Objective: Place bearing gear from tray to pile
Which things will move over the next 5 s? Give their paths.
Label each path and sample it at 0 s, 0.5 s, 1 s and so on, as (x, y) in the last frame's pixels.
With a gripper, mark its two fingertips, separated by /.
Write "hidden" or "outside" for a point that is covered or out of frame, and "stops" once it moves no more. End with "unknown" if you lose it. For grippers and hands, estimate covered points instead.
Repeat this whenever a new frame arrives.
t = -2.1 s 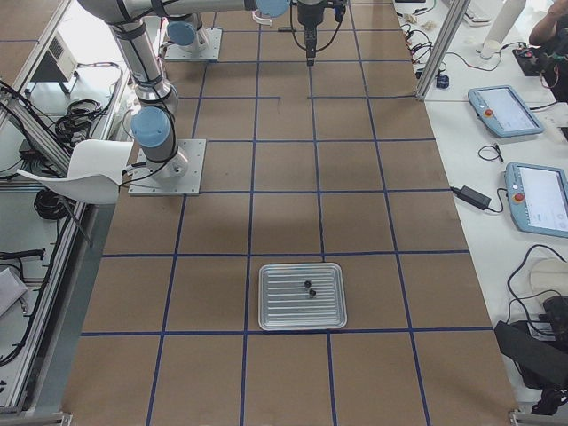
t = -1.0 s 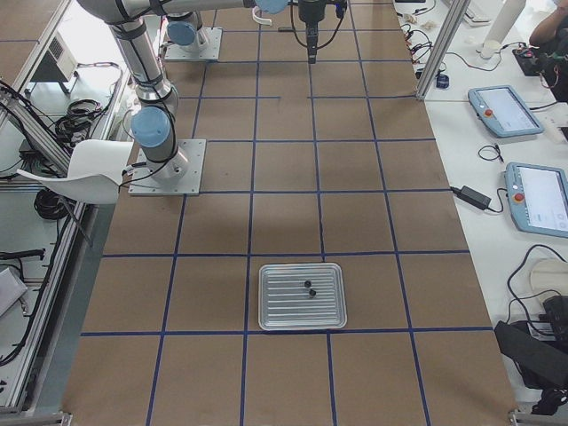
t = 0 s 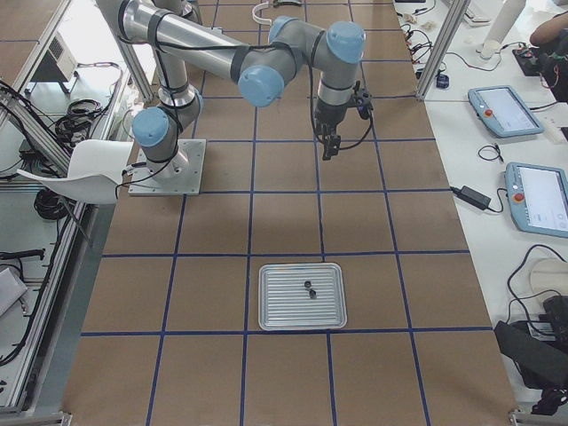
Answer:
small black bearing gear: (312, 293) (312, 293) (312, 293) hidden hidden hidden hidden hidden hidden (342, 198) (345, 164)
robot's right gripper: (320, 135)/(327, 158) (310, 199)/(320, 225) (307, 250)/(315, 276) (303, 272)/(320, 295) (298, 287)/(325, 294) (298, 291)/(324, 294) (303, 293)/(321, 295) (308, 293)/(315, 295) (311, 266)/(319, 268) (332, 211)/(339, 215) (344, 161)/(350, 165)

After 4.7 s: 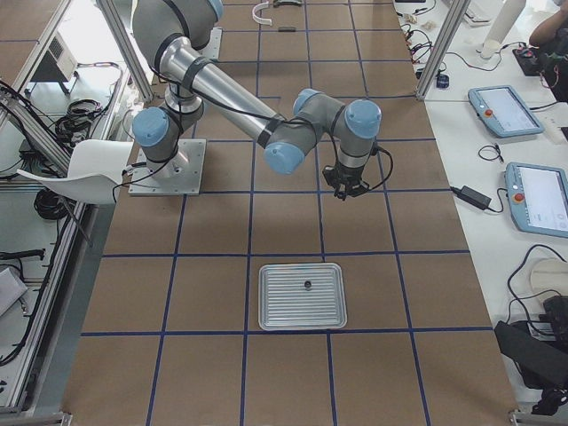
small black bearing gear: (342, 198) (347, 145) (334, 115) (319, 89) (315, 92) stops
robot's left gripper: outside outside outside outside outside outside outside/(310, 7) (319, 38)/(319, 50) (321, 70)/(322, 83) (315, 82)/(315, 95) (313, 86)/(313, 97)
robot's right gripper: (338, 195)/(344, 198) (344, 142)/(349, 145) (331, 100)/(334, 103) (318, 85)/(318, 89) (313, 90)/(314, 95) (320, 74)/(325, 89) (315, 70)/(319, 87) (320, 134)/(328, 156) (312, 229)/(326, 254) (310, 270)/(326, 289) (304, 278)/(319, 294)

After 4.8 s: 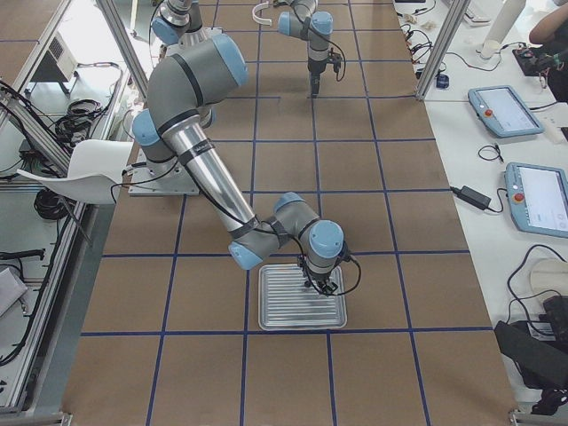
small black bearing gear: (314, 93) (316, 89) (319, 81) (320, 27) hidden hidden hidden hidden hidden hidden hidden
small black bearing gear: (307, 284) hidden hidden (319, 273) (326, 197) (333, 120) (313, 97) (309, 94) stops
robot's left gripper: (313, 84)/(313, 97) (313, 91)/(313, 95) (318, 79)/(318, 82) (320, 26)/(320, 29) (304, 3)/(303, 6) (292, 5)/(291, 7) (289, 12)/(289, 14) (300, 3)/(300, 10) (311, 3)/(310, 10) (317, 22)/(318, 31) (316, 57)/(320, 68)
robot's right gripper: (307, 276)/(322, 293) (301, 280)/(315, 295) (304, 287)/(309, 292) (315, 269)/(319, 275) (333, 186)/(336, 192) (331, 118)/(333, 122) (311, 92)/(311, 97) (306, 91)/(305, 95) (318, 80)/(318, 92) (320, 59)/(321, 77) (301, 48)/(301, 66)

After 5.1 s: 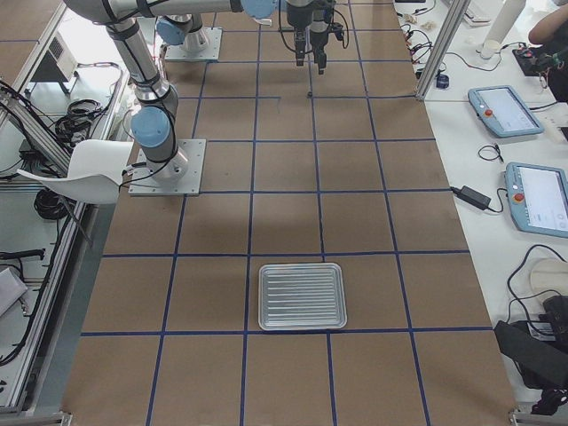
robot's left gripper: (316, 63)/(320, 74) (308, 81)/(312, 93) (303, 86)/(306, 97) (308, 88)/(310, 98) (307, 88)/(309, 98) (308, 92)/(309, 96) (311, 89)/(311, 92) (317, 57)/(318, 60) (305, 25)/(305, 28) (291, 15)/(291, 17) (282, 13)/(281, 15)

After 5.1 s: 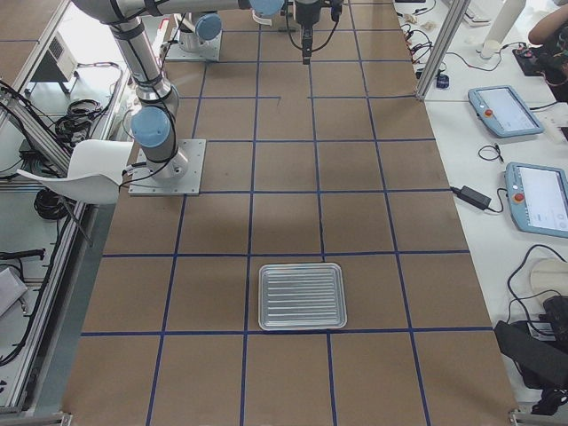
robot's left gripper: (281, 13)/(281, 16) (284, 13)/(284, 15) (288, 14)/(288, 16) (289, 14)/(288, 17) (293, 10)/(292, 15) outside/(312, 6) outside outside outside stops

